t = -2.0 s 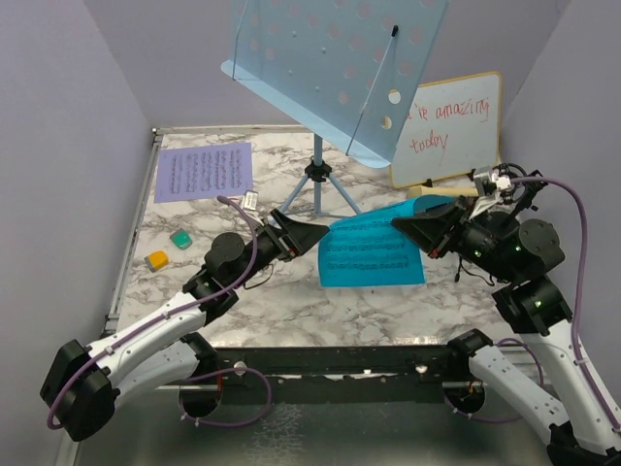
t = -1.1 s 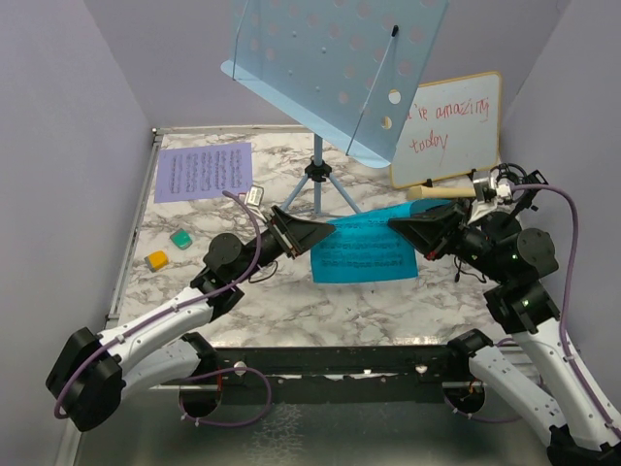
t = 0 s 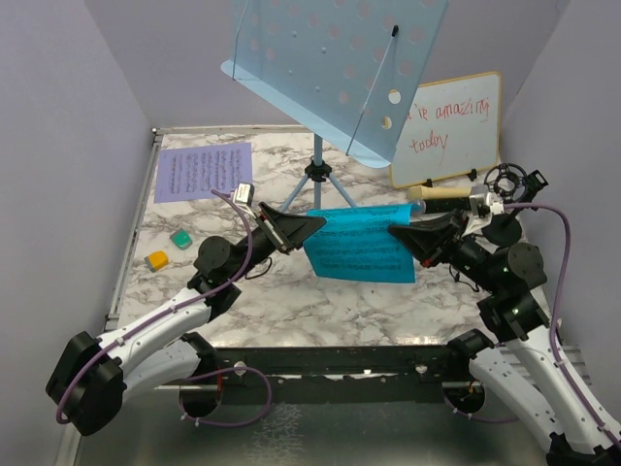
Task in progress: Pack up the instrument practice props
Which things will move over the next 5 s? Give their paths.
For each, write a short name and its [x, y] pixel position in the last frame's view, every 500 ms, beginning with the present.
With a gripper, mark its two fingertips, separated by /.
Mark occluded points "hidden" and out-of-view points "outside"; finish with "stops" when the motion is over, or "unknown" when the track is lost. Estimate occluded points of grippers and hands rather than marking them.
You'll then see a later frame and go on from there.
blue sheet music page: [360, 243] [355, 250] [346, 248] [314, 235] [257, 214] [217, 192] [201, 130] [206, 145] [206, 163] stops
robot's left gripper: [325, 221]/[325, 218] [322, 223]/[321, 222] [316, 225]/[316, 225] [292, 218]/[292, 218] [233, 199]/[233, 199] [218, 175]/[218, 175] [182, 109]/[182, 109] [194, 126]/[194, 125] [196, 156]/[196, 156] [197, 158]/[197, 158] [197, 163]/[197, 163]
robot's right gripper: [391, 223]/[391, 223] [390, 221]/[390, 221] [383, 227]/[395, 217] [392, 228]/[415, 214] [399, 225]/[428, 212] [413, 226]/[445, 214] stops

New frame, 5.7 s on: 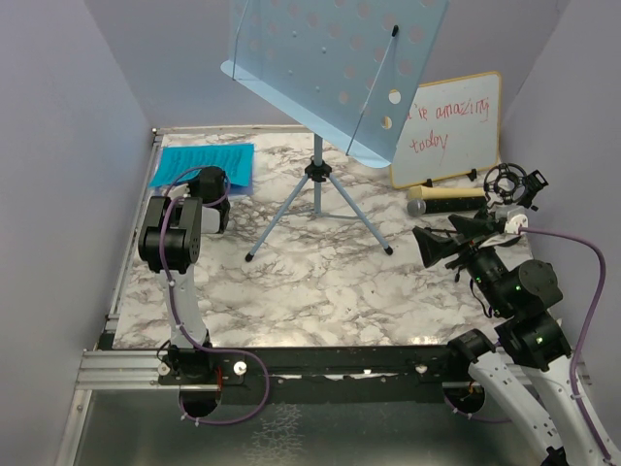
light blue tripod music stand: [328, 102] [328, 102] [328, 102] [328, 102] [328, 102] [328, 102] [329, 105] [307, 111] [298, 114] [307, 115] [316, 118]
robot's left gripper: [201, 172]/[201, 171] [202, 180]/[201, 173] [200, 192]/[197, 175] [201, 199]/[201, 178] [231, 194]/[247, 183] [273, 200]/[289, 205] [289, 206]/[296, 210] [285, 230]/[290, 232] [293, 236]/[298, 238] [306, 237]/[311, 238] [323, 240]/[327, 241]
robot's right gripper: [416, 226]/[450, 214] [417, 226]/[450, 214] [418, 228]/[452, 215] [406, 230]/[437, 216] [378, 229]/[405, 216] [363, 222]/[388, 211] [355, 230]/[380, 221] [345, 224]/[369, 210] [337, 215]/[359, 200] [345, 215]/[369, 200] [354, 207]/[381, 199]

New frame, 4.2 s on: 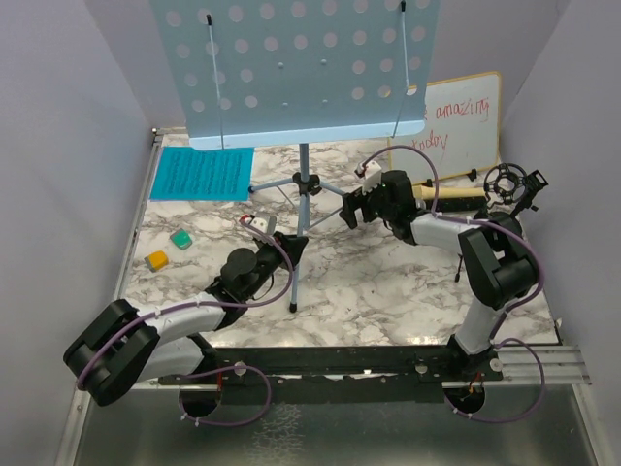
light blue tripod music stand: [302, 114] [310, 116] [320, 119] [320, 119] [320, 119] [320, 119] [320, 119] [321, 117] [323, 116] [321, 114] [313, 110]
robot's left gripper: [303, 236]/[308, 237] [314, 238]/[319, 239] [325, 242]/[332, 244] [305, 214]/[321, 222] [305, 177]/[318, 189] [317, 159]/[325, 172] [327, 168]/[329, 175] [327, 167]/[330, 174] [329, 170]/[331, 175] [328, 169]/[330, 175] [320, 166]/[323, 172]
robot's right gripper: [340, 214]/[362, 199] [348, 212]/[375, 199] [353, 208]/[376, 203] [344, 203]/[356, 205] [335, 191]/[343, 196] [332, 191]/[336, 194] [329, 192]/[332, 195] [330, 192]/[332, 194] [330, 191]/[332, 193] [329, 191]/[332, 190] [321, 188]/[324, 182]

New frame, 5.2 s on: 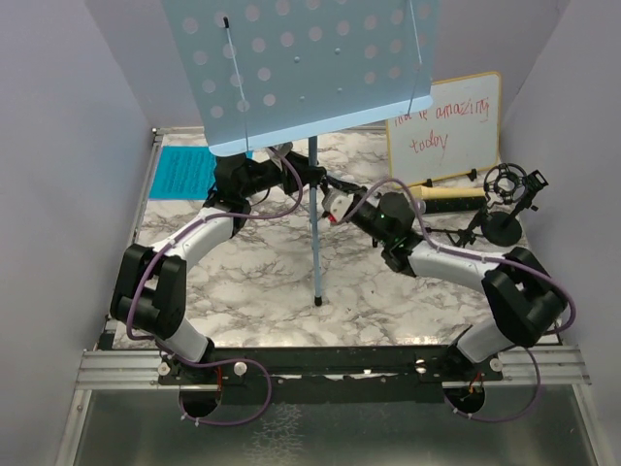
robot's right gripper: [320, 186]/[324, 180] [334, 198]/[334, 197] [329, 209]/[356, 185] [342, 185]/[362, 189] [332, 174]/[344, 183] [327, 181]/[333, 188] [323, 189]/[327, 197] [329, 189]/[332, 199] [329, 183]/[332, 194] [329, 177]/[332, 187] [327, 179]/[330, 188]

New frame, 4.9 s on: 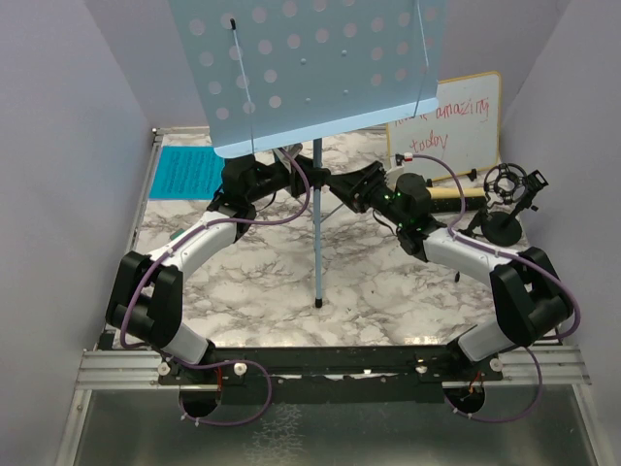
robot's right gripper: [327, 179]/[330, 188] [327, 180]/[329, 186] [327, 180]/[329, 186] [327, 182]/[330, 183] [327, 190]/[329, 183] [328, 192]/[328, 189] [326, 212]/[340, 189] [350, 181]/[368, 176] [335, 181]/[342, 183] [332, 182]/[333, 182] [334, 185]/[335, 184]

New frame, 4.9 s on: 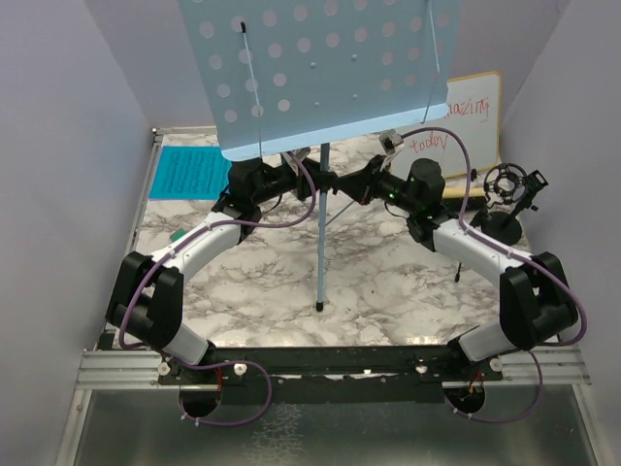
robot's right gripper: [333, 183]/[334, 183] [328, 191]/[329, 189] [329, 197]/[330, 192] [330, 218]/[344, 202] [346, 188]/[358, 184] [336, 184]/[342, 184] [336, 189]/[338, 189] [336, 189]/[338, 187] [337, 186]/[337, 184] [337, 199]/[349, 181] [349, 187]/[368, 178]

